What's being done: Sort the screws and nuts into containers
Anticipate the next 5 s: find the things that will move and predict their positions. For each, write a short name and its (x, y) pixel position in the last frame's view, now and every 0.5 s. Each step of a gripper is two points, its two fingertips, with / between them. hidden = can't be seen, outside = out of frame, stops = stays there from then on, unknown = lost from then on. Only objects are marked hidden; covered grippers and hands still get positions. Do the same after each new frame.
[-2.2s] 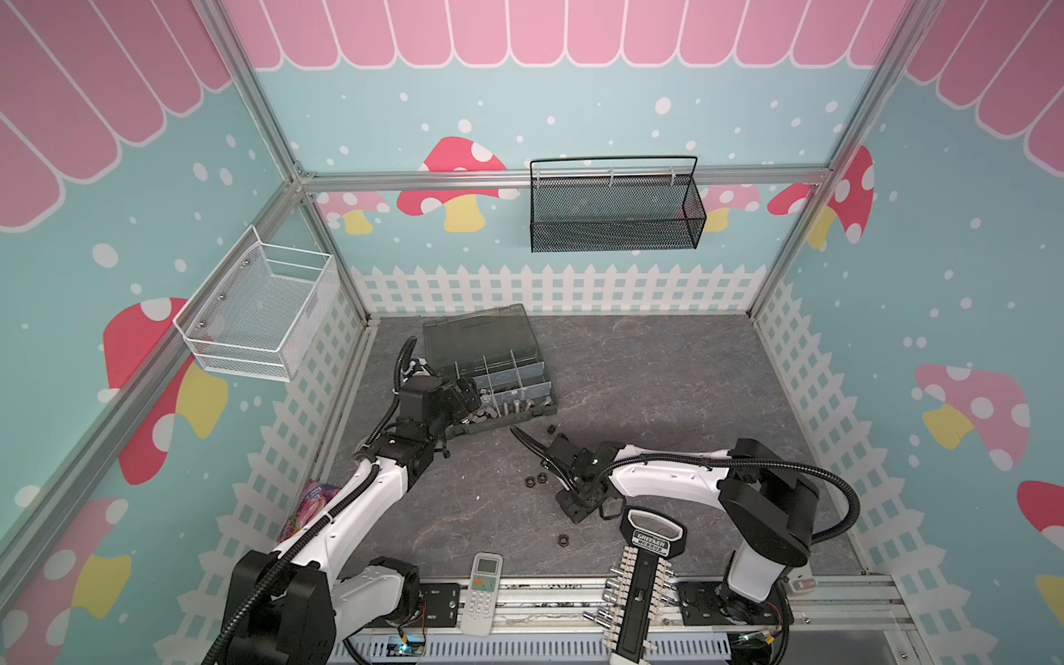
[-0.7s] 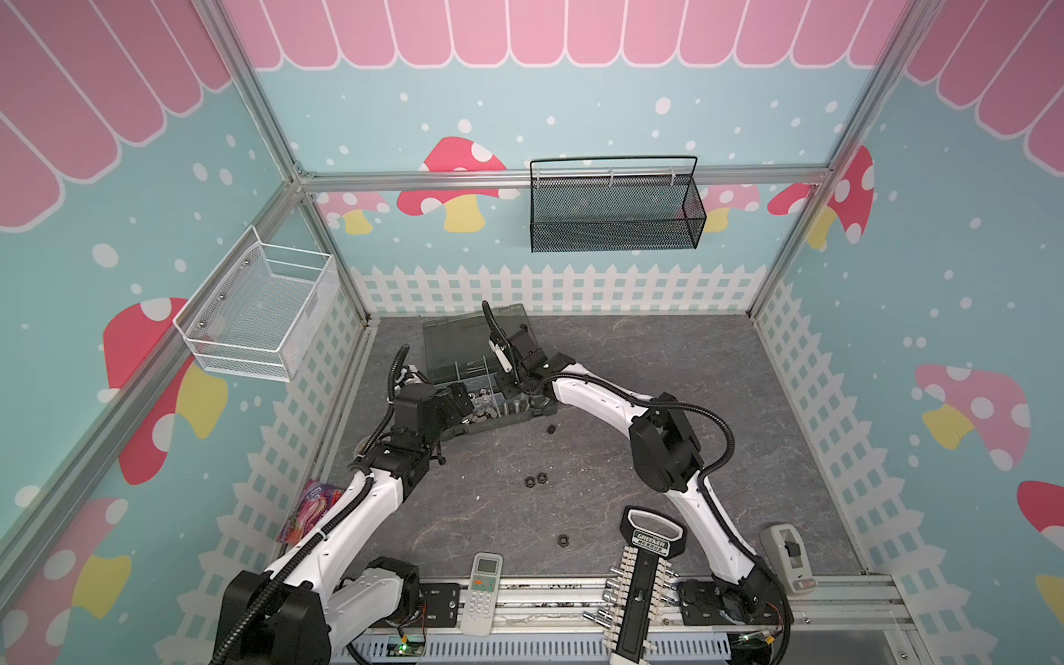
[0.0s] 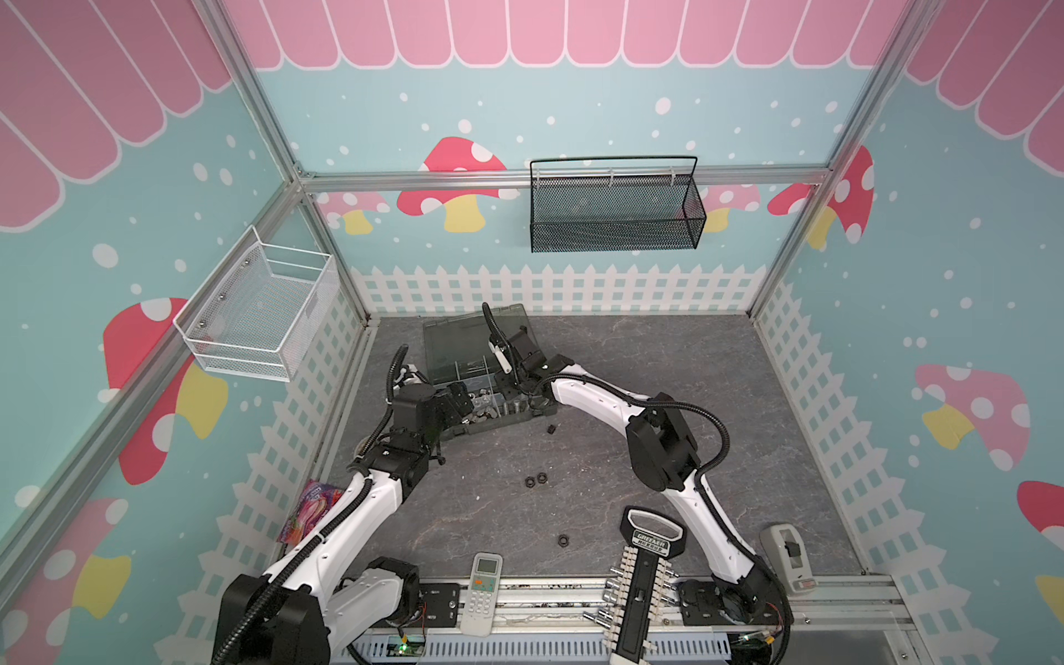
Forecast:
robot's left gripper: (427, 405)/(462, 385) (446, 416)/(481, 401) (495, 462)/(529, 458) (517, 477)/(539, 479) (526, 475)/(541, 478) (523, 470)/(543, 474) (523, 472)/(540, 476) (520, 479)/(535, 483) (521, 478)/(531, 481) (519, 478)/(525, 480) (495, 433)/(501, 434)
robot's right gripper: (500, 380)/(511, 373) (527, 373)/(546, 366) (588, 389)/(629, 389) (608, 390)/(650, 397) stops

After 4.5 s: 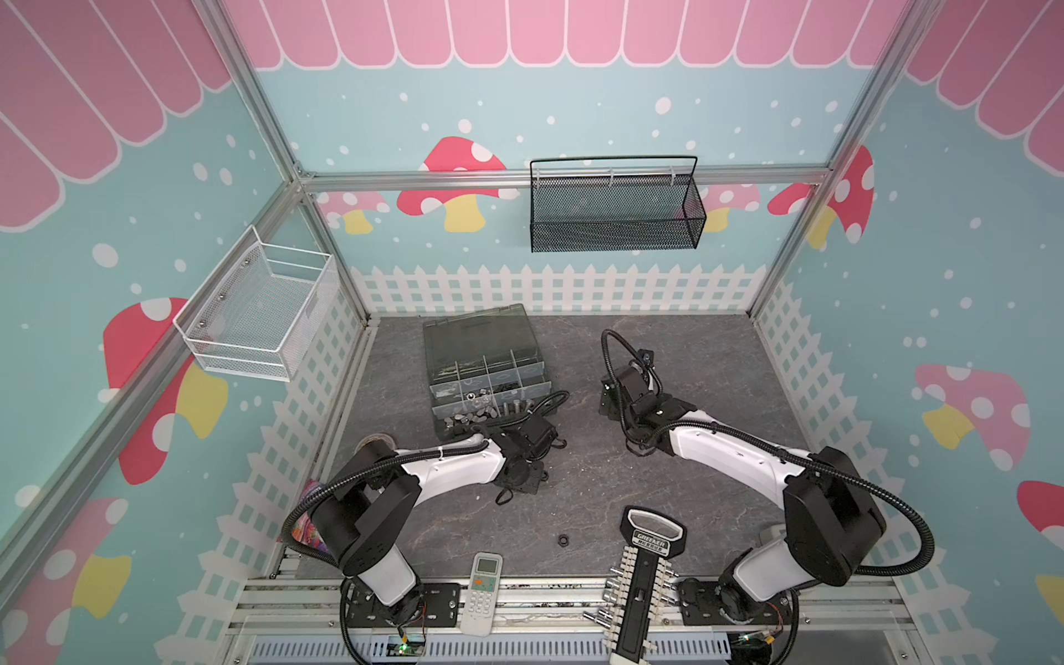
robot's left gripper: (519, 478)/(525, 480) (495, 433)/(501, 434) (443, 389)/(449, 387) (442, 391)/(450, 388) (444, 394)/(457, 390) (463, 392)/(480, 388) (515, 444)/(546, 450) (530, 464)/(553, 472) (535, 471)/(552, 477) stops
robot's right gripper: (611, 392)/(652, 399) (612, 389)/(653, 398) (614, 393)/(656, 401) (614, 394)/(656, 402) (614, 394)/(655, 403) (615, 394)/(656, 403) (627, 397)/(668, 410) stops

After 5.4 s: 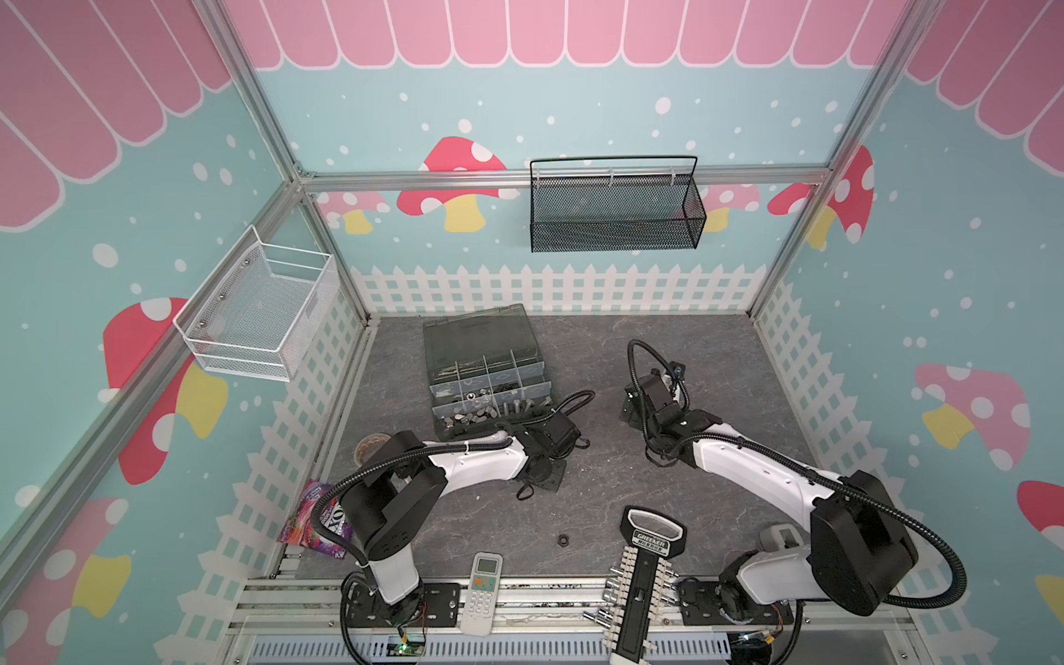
robot's left gripper: (540, 473)/(550, 477) (540, 473)/(547, 475) (516, 458)/(522, 460) (463, 416)/(469, 415) (437, 381)/(442, 379) (440, 391)/(448, 388) (439, 392)/(453, 388) (461, 393)/(479, 389) (515, 409)/(539, 409) (541, 423)/(557, 425) (545, 425)/(560, 427)

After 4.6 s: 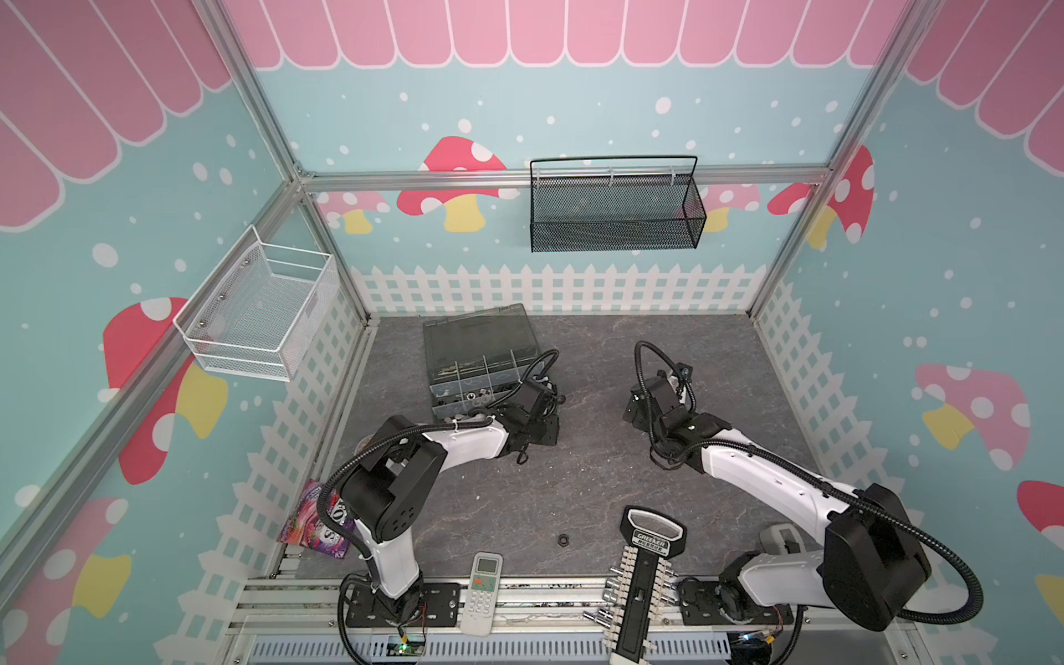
robot's left gripper: (544, 426)/(558, 428) (546, 424)/(559, 426) (548, 426)/(559, 429) (551, 427)/(554, 427) (538, 407)/(541, 408) (463, 378)/(466, 378) (443, 391)/(446, 390) (438, 388)/(451, 385) (436, 386)/(458, 380) (477, 407)/(505, 405) (522, 457)/(547, 468)

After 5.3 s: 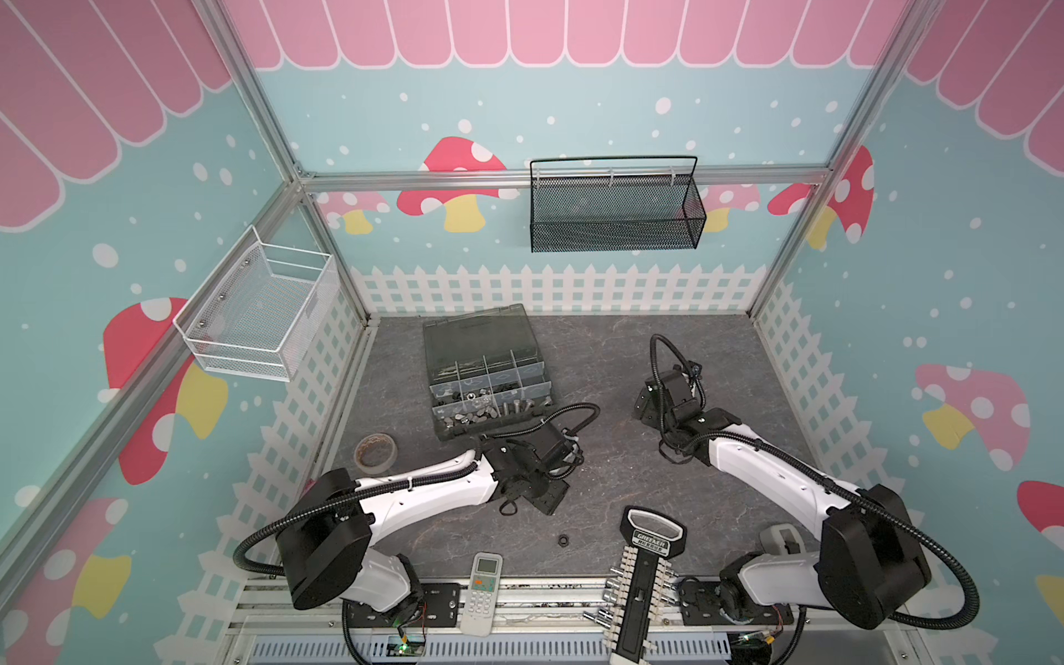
robot's left gripper: (540, 481)/(561, 498) (553, 516)/(569, 538) (549, 533)/(562, 554) (554, 533)/(565, 549) (558, 533)/(565, 546) (559, 535)/(563, 541) (552, 507)/(556, 512) (514, 414)/(520, 415) (460, 382)/(466, 381) (444, 382)/(450, 380) (445, 382)/(452, 381)
robot's right gripper: (644, 400)/(683, 417) (653, 411)/(691, 429) (657, 414)/(695, 432) stops

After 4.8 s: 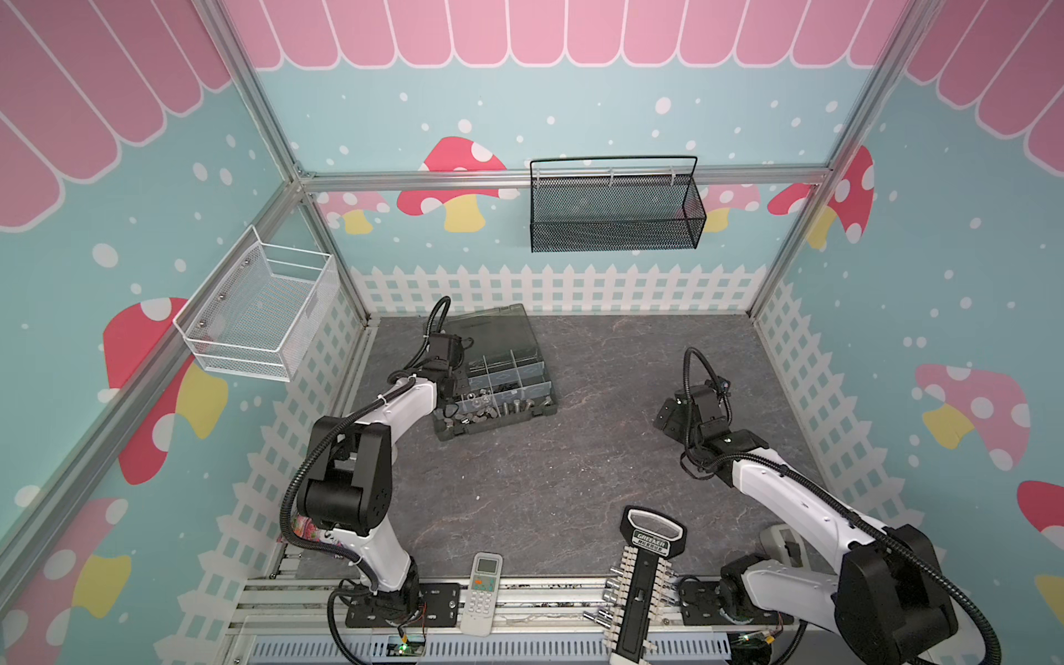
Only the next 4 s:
robot's left gripper: (446, 381)/(451, 380) (441, 388)/(454, 385) (433, 386)/(450, 381) (417, 395)/(450, 384) (394, 410)/(435, 393) (374, 423)/(418, 406) (389, 412)/(430, 401) (410, 389)/(450, 386) (414, 392)/(453, 390)
robot's right gripper: (665, 410)/(703, 431) (663, 411)/(701, 432) (664, 410)/(701, 431) (680, 412)/(719, 434) (707, 417)/(747, 441) (711, 419)/(754, 440) (723, 411)/(768, 428) (713, 409)/(758, 421) (687, 400)/(730, 399)

